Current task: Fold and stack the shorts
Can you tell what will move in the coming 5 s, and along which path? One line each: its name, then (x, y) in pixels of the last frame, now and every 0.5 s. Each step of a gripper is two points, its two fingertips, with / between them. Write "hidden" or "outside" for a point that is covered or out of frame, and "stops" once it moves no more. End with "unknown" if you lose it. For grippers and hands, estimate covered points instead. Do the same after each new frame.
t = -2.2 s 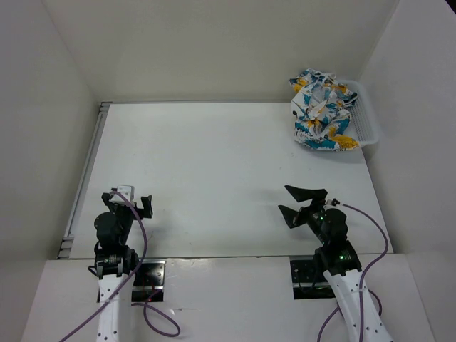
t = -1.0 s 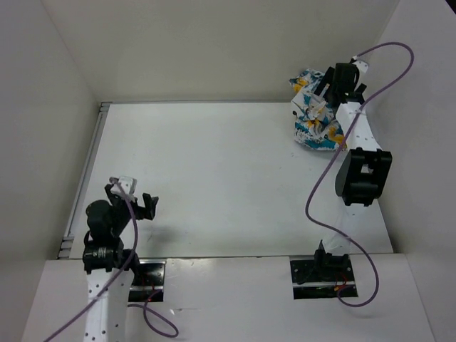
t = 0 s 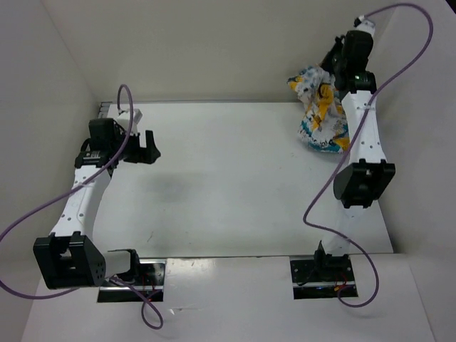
teal and yellow patterned shorts: (325, 109) (251, 150) (237, 186) (236, 193) (239, 192) (236, 197) (232, 200) (230, 200) (230, 200) (230, 195) (243, 164)
robot's left gripper: (138, 151)/(159, 154) (125, 134)/(148, 136) (117, 158)/(141, 157) (132, 187)/(154, 187) (157, 191)/(158, 191) (162, 156)/(162, 156) (149, 132)/(157, 132) (144, 161)/(158, 161) (147, 162)/(164, 162) (163, 158)/(163, 158) (136, 91)/(136, 91)
robot's right gripper: (325, 58)/(325, 58) (187, 73)/(215, 62) (219, 114)/(243, 106) (252, 151)/(273, 148) (275, 160)/(285, 160) (279, 173)/(279, 173) (241, 146)/(261, 146) (238, 127)/(256, 128) (234, 143)/(248, 143) (241, 144)/(241, 144) (268, 79)/(268, 79)

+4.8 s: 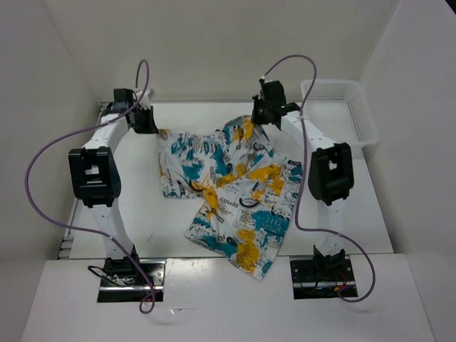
teal and yellow patterned shorts: (230, 188) (260, 130) (269, 147) (265, 179) (265, 181) (264, 181) (257, 178) (227, 163) (217, 155) stops
robot's left gripper: (158, 131)/(158, 131) (113, 57)/(113, 57) (182, 153)/(187, 154) (198, 151)/(209, 156) (223, 146)/(235, 152) (228, 155)/(228, 155) (204, 148)/(204, 148) (156, 152)/(156, 152) (142, 176)/(153, 175) (141, 169)/(155, 168) (147, 166)/(157, 165)
robot's right gripper: (252, 120)/(252, 120) (285, 62)/(285, 62) (268, 139)/(270, 139) (261, 177)/(277, 179) (250, 190)/(268, 195) (240, 209)/(259, 211) (231, 219)/(238, 218) (239, 169)/(239, 169) (253, 171)/(253, 171) (244, 188)/(256, 187) (237, 188)/(251, 188)

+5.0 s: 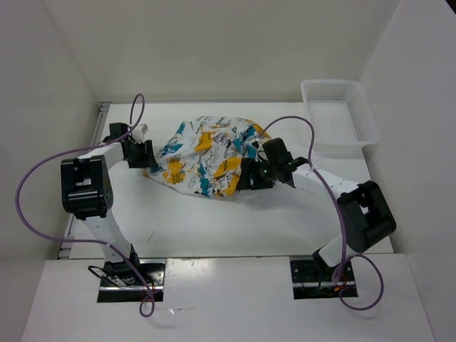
teal and yellow patterned shorts: (214, 157) (214, 157) (214, 157) (214, 157) (214, 157) (214, 126) (180, 100) (172, 121) (205, 148) (221, 150) (226, 159)
robot's left gripper: (147, 166)/(157, 166) (154, 169)/(154, 169) (153, 164)/(153, 164) (153, 165)/(153, 165) (153, 165)/(153, 165) (130, 105)/(130, 105) (78, 37)/(78, 37) (44, 1)/(44, 1) (156, 77)/(156, 77) (159, 71)/(159, 71) (166, 105)/(166, 105)
robot's right gripper: (237, 188)/(251, 188) (240, 177)/(254, 179) (246, 176)/(260, 179) (245, 182)/(261, 187) (248, 175)/(249, 176) (266, 109)/(266, 109) (276, 77)/(276, 77) (271, 88)/(271, 88) (270, 116)/(270, 116) (279, 116)/(279, 116) (288, 128)/(288, 128)

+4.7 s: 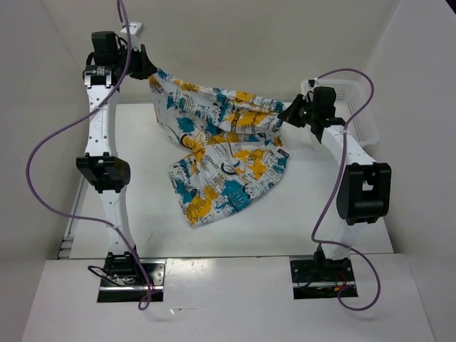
teal and yellow patterned shorts: (221, 147) (229, 166) (234, 180) (234, 186) (234, 190) (227, 179) (222, 170) stops
robot's left gripper: (156, 69)/(156, 69) (178, 156)/(178, 156) (185, 198)/(185, 198) (182, 212)/(192, 218) (194, 194)/(204, 200) (184, 155)/(194, 158) (169, 131)/(182, 134) (164, 186)/(176, 188) (164, 186)/(177, 188) (171, 196)/(178, 197) (175, 193)/(175, 193)
robot's right gripper: (280, 116)/(280, 116) (294, 142)/(294, 142) (303, 156)/(304, 157) (315, 152)/(320, 156) (265, 171)/(265, 171) (253, 165)/(253, 165) (247, 143)/(253, 144) (283, 155)/(296, 165) (280, 165)/(292, 178) (278, 166)/(288, 179) (281, 163)/(284, 165)

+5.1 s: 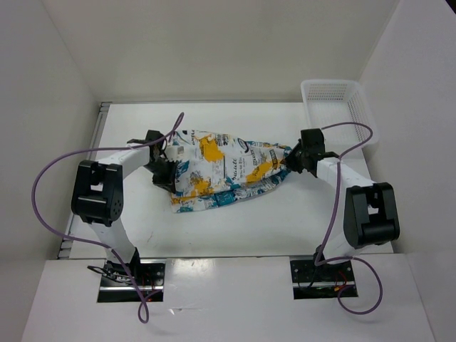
teal and yellow patterned shorts: (222, 170) (224, 169) (226, 177) (226, 180) (224, 174) (222, 166) (218, 165) (205, 171) (199, 174) stops
robot's left gripper: (175, 192)/(175, 192) (172, 173)/(172, 173) (178, 222)/(178, 222) (170, 221)/(177, 223) (169, 188)/(178, 189) (171, 176)/(181, 178) (181, 161)/(193, 163) (161, 167)/(173, 166) (173, 168)/(175, 167) (151, 160)/(162, 159) (165, 156)/(176, 156)
robot's right gripper: (282, 162)/(283, 163) (286, 151)/(286, 151) (279, 163)/(289, 172) (277, 166)/(287, 175) (281, 172)/(281, 172) (294, 145)/(294, 145) (245, 136)/(245, 136) (204, 154)/(204, 154) (177, 175)/(177, 175) (157, 194)/(166, 179) (207, 175)/(221, 167)

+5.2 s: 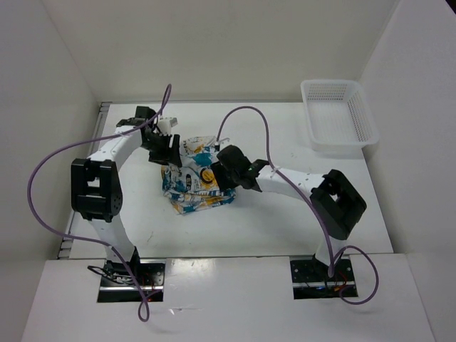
teal and yellow patterned shorts: (199, 175) (197, 177) (198, 179) (198, 179) (197, 179) (197, 179) (199, 183) (200, 185) (196, 187) stops
robot's left gripper: (169, 165)/(182, 165) (174, 167)/(174, 167) (170, 170)/(179, 171) (165, 176)/(179, 177) (172, 192)/(176, 192) (171, 191)/(175, 192) (171, 198)/(177, 199) (169, 199)/(177, 201) stops
robot's right gripper: (220, 184)/(234, 178) (227, 195)/(227, 195) (226, 172)/(241, 167) (219, 147)/(233, 146) (219, 147)/(219, 147) (220, 143)/(220, 143) (216, 128)/(217, 129) (204, 151)/(210, 148) (206, 164)/(215, 157) (208, 167)/(216, 160) (218, 168)/(223, 164)

